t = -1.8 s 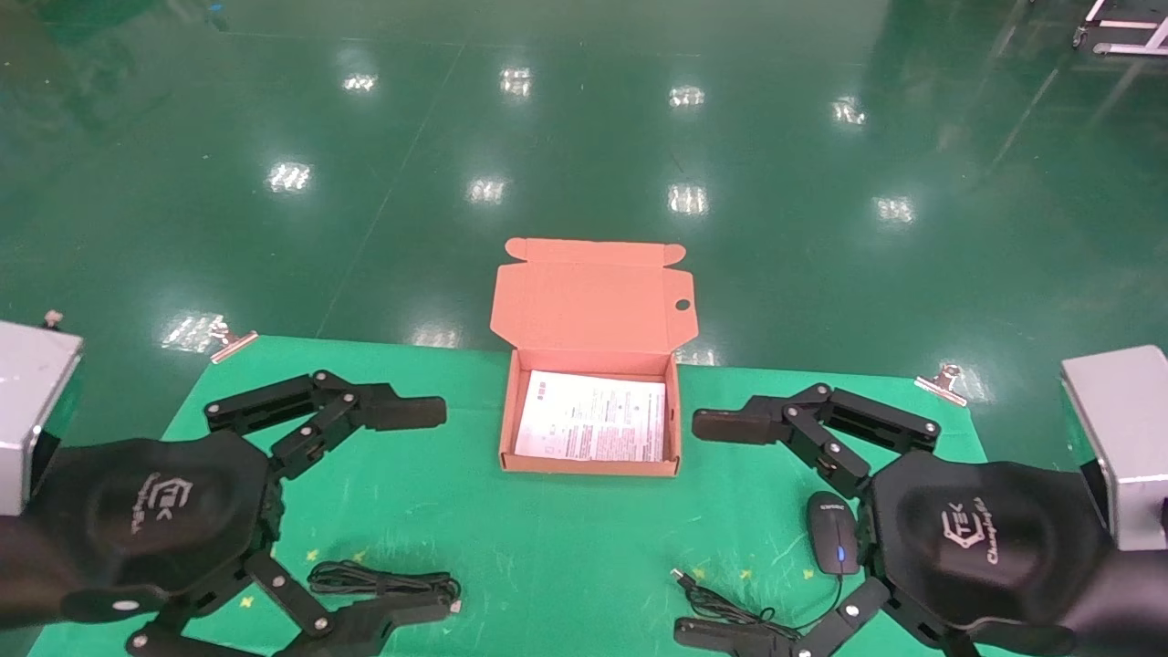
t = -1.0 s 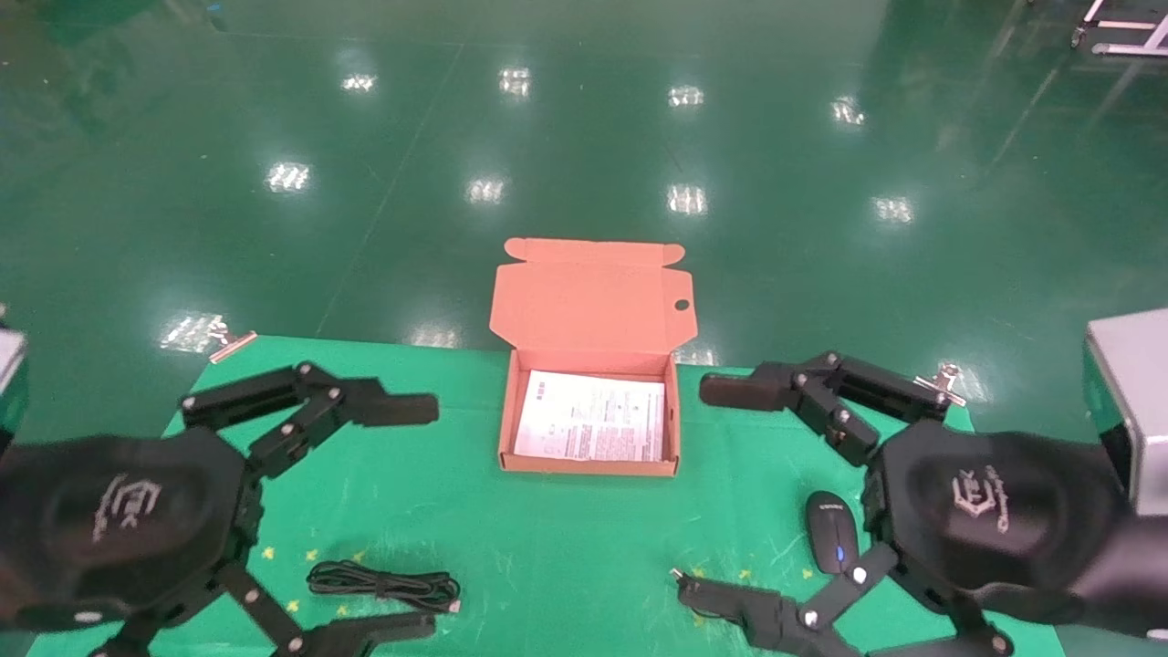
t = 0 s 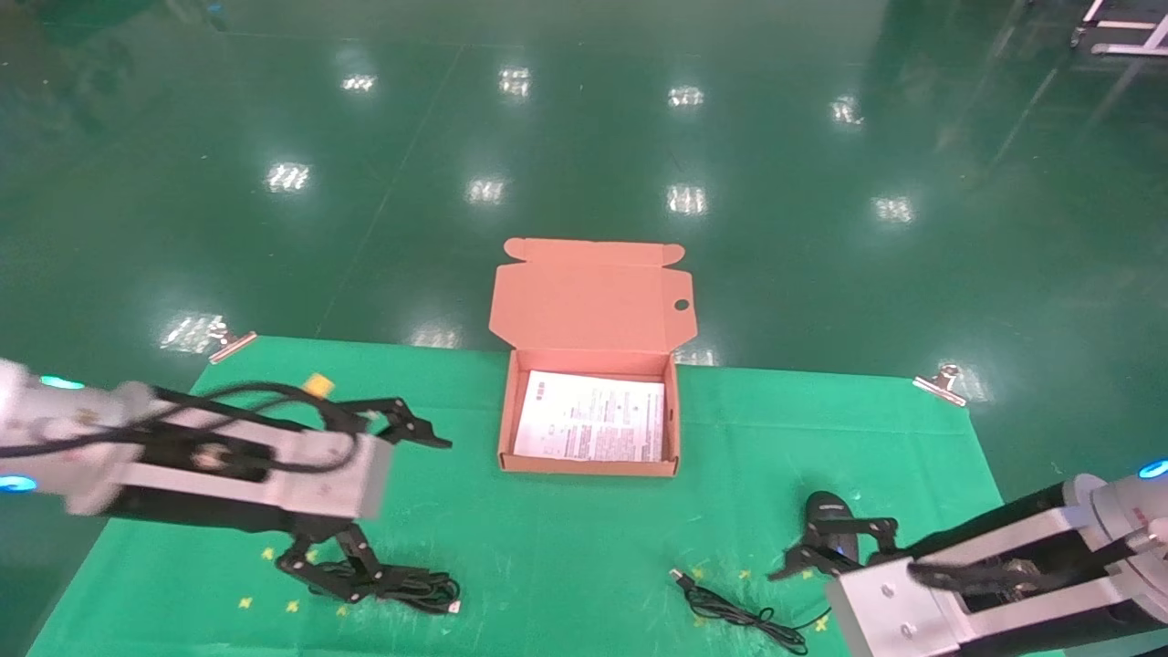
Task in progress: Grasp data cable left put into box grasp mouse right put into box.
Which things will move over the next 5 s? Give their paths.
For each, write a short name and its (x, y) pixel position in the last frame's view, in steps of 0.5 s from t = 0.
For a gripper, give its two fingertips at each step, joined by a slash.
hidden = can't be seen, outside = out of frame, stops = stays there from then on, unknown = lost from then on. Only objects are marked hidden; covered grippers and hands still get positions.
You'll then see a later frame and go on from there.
coiled black data cable: (383, 586) (383, 586) (383, 586) (383, 586) (383, 586) (383, 586) (383, 586) (383, 586) (387, 575) (387, 529) (387, 420)
black wired mouse: (832, 533) (832, 533) (832, 533) (832, 533) (832, 533) (832, 533) (832, 533) (832, 533) (832, 533) hidden (832, 425)
robot's left gripper: (419, 575)/(443, 477) (400, 568)/(431, 490) (389, 589)/(419, 515) (366, 630)/(389, 554) (362, 633)/(377, 559) (360, 625)/(372, 553) (361, 621)/(372, 555) (366, 612)/(373, 569) (370, 598)/(372, 582) (369, 538)/(370, 529) (372, 430)/(373, 421)
robot's right gripper: outside/(779, 603) outside/(825, 606) outside/(793, 592) outside/(760, 580) (762, 647)/(745, 569) (757, 638)/(742, 563) (756, 633)/(742, 565) (749, 621)/(741, 579) (744, 606)/(741, 592) (756, 522)/(755, 517) (783, 323)/(784, 319)

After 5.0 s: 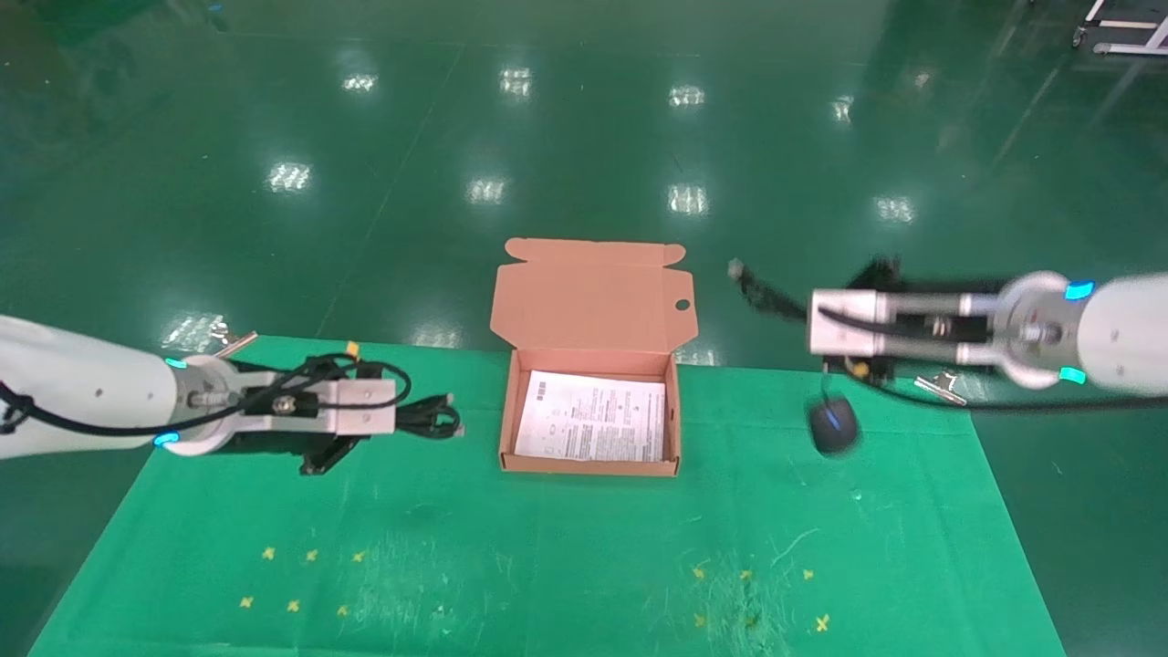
coiled black data cable: (387, 420) (409, 310) (422, 228) (386, 258) (327, 283) (308, 290) (308, 289) (392, 332) (514, 381) (595, 415) (591, 433)
black wired mouse: (832, 425) (725, 339) (630, 277) (593, 312) (571, 360) (555, 397) (560, 405) (566, 417) stops
robot's left gripper: (372, 430)/(373, 421) (405, 305)/(405, 295) (402, 249)/(402, 239) (352, 279)/(352, 269) (286, 307)/(285, 298) (279, 310)/(278, 301) (282, 312)/(281, 303) (368, 350)/(368, 341) (510, 395)/(511, 387) (571, 415)/(573, 407) (578, 418)/(579, 408)
robot's right gripper: (783, 323)/(784, 319) (673, 167)/(673, 163) (607, 159)/(607, 155) (576, 211)/(576, 207) (546, 270)/(547, 267) (567, 337)/(567, 334) (573, 364)/(574, 360) (601, 353)/(604, 337) (677, 325)/(687, 280) (703, 340)/(720, 273) (706, 345)/(724, 272)

